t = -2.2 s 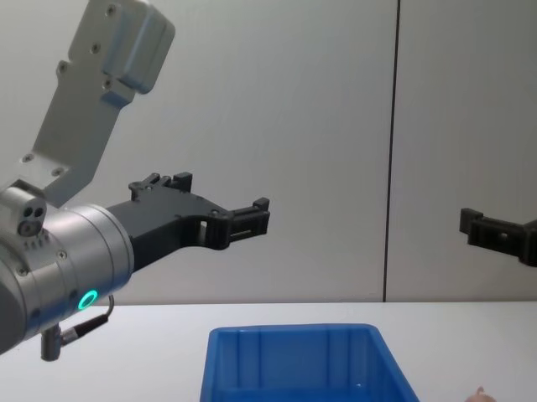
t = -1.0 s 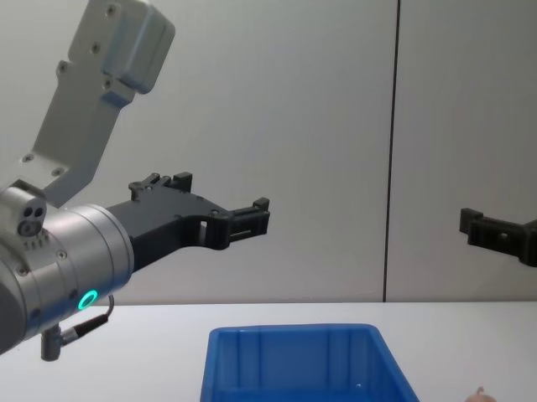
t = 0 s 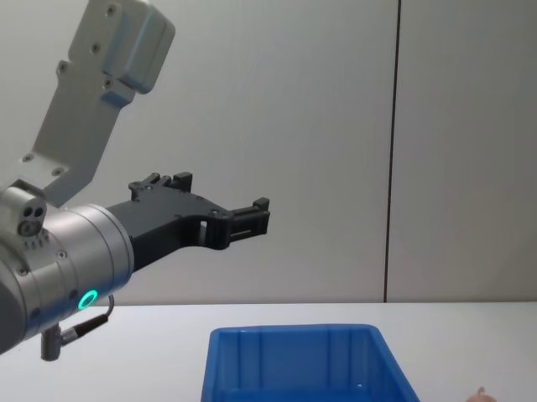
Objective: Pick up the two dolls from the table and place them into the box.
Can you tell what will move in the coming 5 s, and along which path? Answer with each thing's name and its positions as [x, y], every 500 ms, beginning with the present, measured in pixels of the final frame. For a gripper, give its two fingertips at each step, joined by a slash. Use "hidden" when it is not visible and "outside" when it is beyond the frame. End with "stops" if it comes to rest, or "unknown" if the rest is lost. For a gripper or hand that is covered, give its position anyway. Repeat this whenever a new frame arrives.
brown toy lion: hidden hidden hidden hidden hidden hidden hidden hidden [518, 286] [450, 263] [375, 266]
right gripper: outside outside outside outside outside outside outside outside [502, 303]/[520, 294] [430, 278]/[449, 269] [357, 282]/[376, 273]

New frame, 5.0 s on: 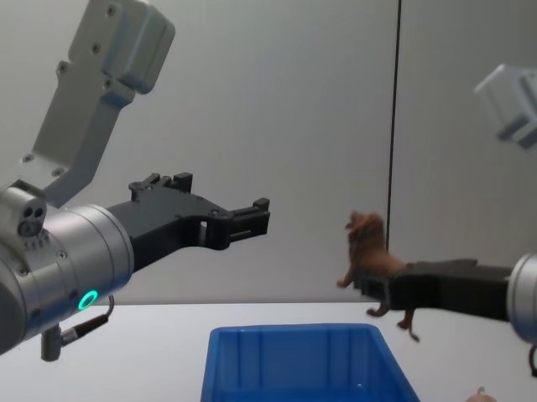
brown toy lion: [375, 266] [331, 394] hidden hidden hidden hidden hidden hidden hidden hidden hidden
pink toy pig: [481, 398] [481, 398] [481, 398] [481, 398] [481, 398] [481, 398] [490, 398] [504, 398] [513, 398] stops
right gripper: [357, 282]/[376, 273] [320, 335]/[366, 322] [306, 342]/[376, 321] [375, 297]/[446, 282] outside outside outside outside outside outside outside

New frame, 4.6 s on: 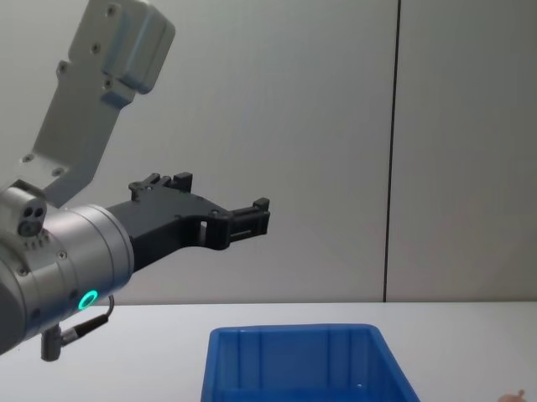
pink toy pig: [513, 398] [510, 398] [510, 398] [501, 396] [492, 394] [471, 361] [438, 326] [369, 295] hidden hidden hidden
right gripper: outside outside outside outside outside outside [422, 342]/[439, 338] [354, 289]/[369, 287] [312, 306]/[344, 297] [288, 329]/[339, 311] [318, 317]/[375, 300]

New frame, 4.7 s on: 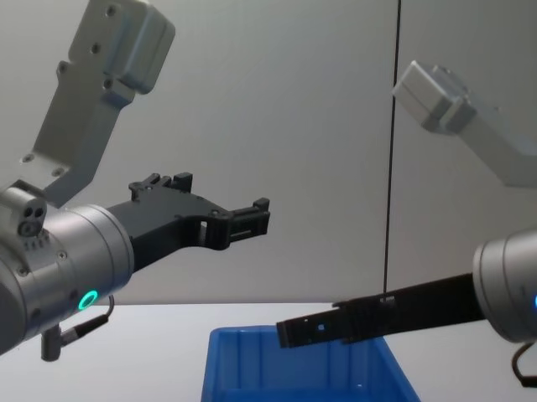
left gripper: [185, 183]/[263, 213] [185, 183]/[263, 213] [185, 183]/[263, 213] [150, 207]/[232, 236] [108, 243]/[193, 272] [65, 331]/[155, 354] [42, 393]/[133, 400] [53, 400]/[141, 400] [68, 400]/[151, 400] [77, 400]/[158, 400] [79, 400]/[157, 400]
right gripper: [280, 335]/[336, 315] [343, 305]/[400, 289] [406, 276]/[464, 264] outside outside outside outside outside outside outside outside

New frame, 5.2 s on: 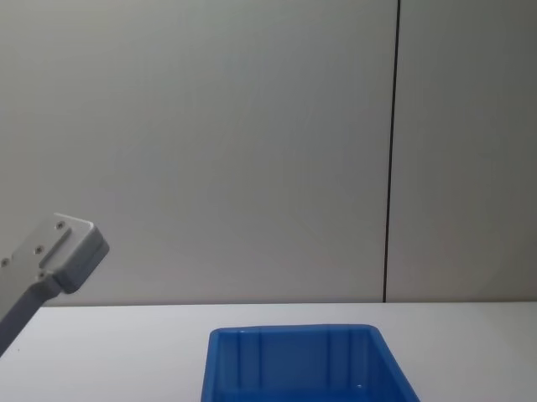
round blue toy: hidden hidden hidden hidden hidden hidden hidden [121, 297] [171, 269] [222, 240] [250, 252]
left gripper: [80, 400]/[157, 400] [86, 400]/[143, 400] [90, 400]/[132, 400] [89, 400]/[126, 400] [89, 400]/[119, 400] [93, 383]/[117, 385] [102, 336]/[122, 341] [111, 289]/[126, 298] [163, 258]/[175, 265] [215, 227]/[225, 232] [248, 215]/[263, 218]

